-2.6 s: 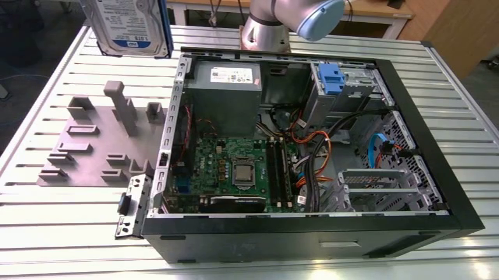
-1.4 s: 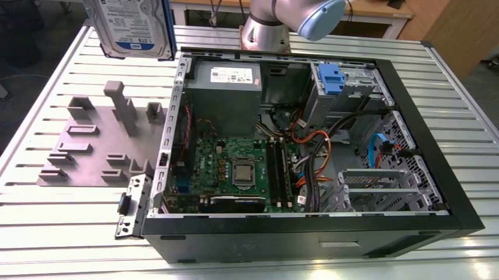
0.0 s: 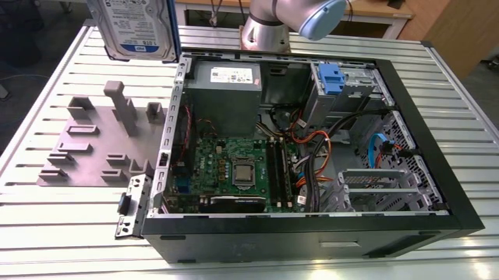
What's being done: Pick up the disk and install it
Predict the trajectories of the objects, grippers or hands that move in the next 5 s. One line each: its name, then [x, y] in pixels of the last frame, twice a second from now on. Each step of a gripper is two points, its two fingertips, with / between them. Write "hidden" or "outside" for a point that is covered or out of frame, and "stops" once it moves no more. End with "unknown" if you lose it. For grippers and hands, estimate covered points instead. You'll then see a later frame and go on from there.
hard disk in blue caddy: [134, 17] [138, 17] [140, 17] [142, 17] [144, 18] [147, 18] [149, 19] [152, 19] [154, 20] stops

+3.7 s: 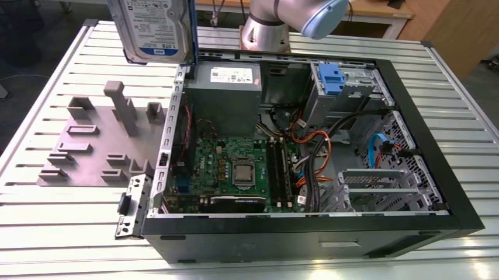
hard disk in blue caddy: [153, 19] [154, 21] [155, 22] [156, 23] [157, 23] [157, 23] [158, 24] [158, 24] stops

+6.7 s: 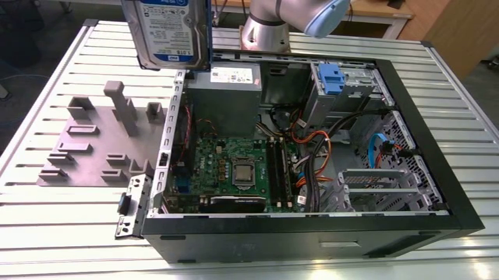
hard disk in blue caddy: [168, 25] [172, 25] [175, 25] [177, 25] [178, 25] [179, 25] [182, 25] [186, 25] [190, 26] [192, 27] [194, 29]
gripper: outside outside outside outside outside/[149, 0] outside/[150, 0] outside/[150, 0] outside/[154, 0] outside/[163, 1] outside/[166, 2] outside/[165, 5]

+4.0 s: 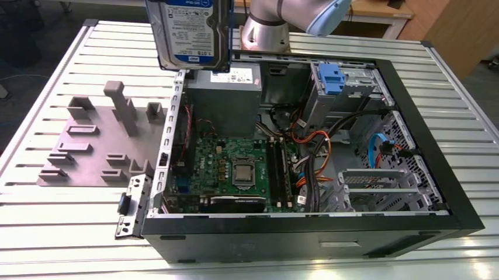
hard disk in blue caddy: [190, 26] [192, 27] [194, 29] [195, 31] [198, 32] [200, 32] [202, 32] [204, 32] [211, 32] [221, 33] [232, 33]
gripper: outside/[163, 1] outside/[166, 2] outside/[165, 5] outside/[166, 7] outside/[169, 7] outside/[174, 8] outside/[176, 8] outside/[176, 8] outside/[185, 9] outside/[199, 9] outside/[206, 11]

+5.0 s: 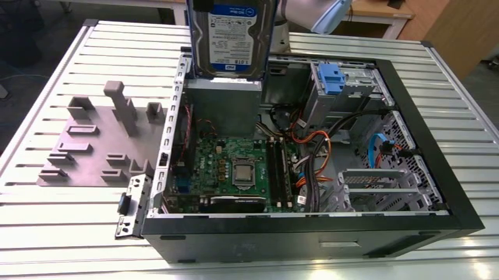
hard disk in blue caddy: [232, 33] [232, 37] [239, 39] [250, 40] [260, 40] [270, 40] [271, 41] [273, 41] stops
gripper: outside/[206, 11] [208, 4]/[206, 16] [214, 6]/[213, 18] [227, 7]/[227, 19] [238, 8]/[238, 19] [246, 8]/[246, 20] [249, 8]/[250, 20] stops

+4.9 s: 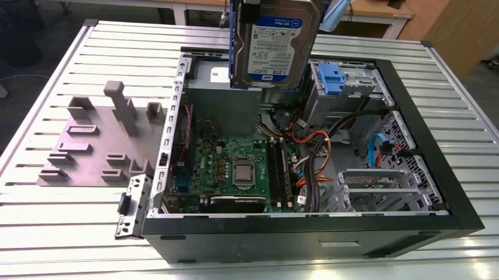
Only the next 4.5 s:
hard disk in blue caddy: [275, 41] [275, 42] [276, 44] [276, 45] [276, 45] [276, 46] [276, 47] [278, 51] [283, 53] [288, 54]
gripper: [250, 10]/[251, 21] [250, 10]/[251, 22] [250, 13]/[251, 25] [250, 14]/[251, 26] [250, 14]/[251, 26] [250, 14]/[251, 26] [251, 16]/[251, 28] [251, 21]/[252, 33] [254, 23]/[255, 36] [264, 24]/[265, 37]

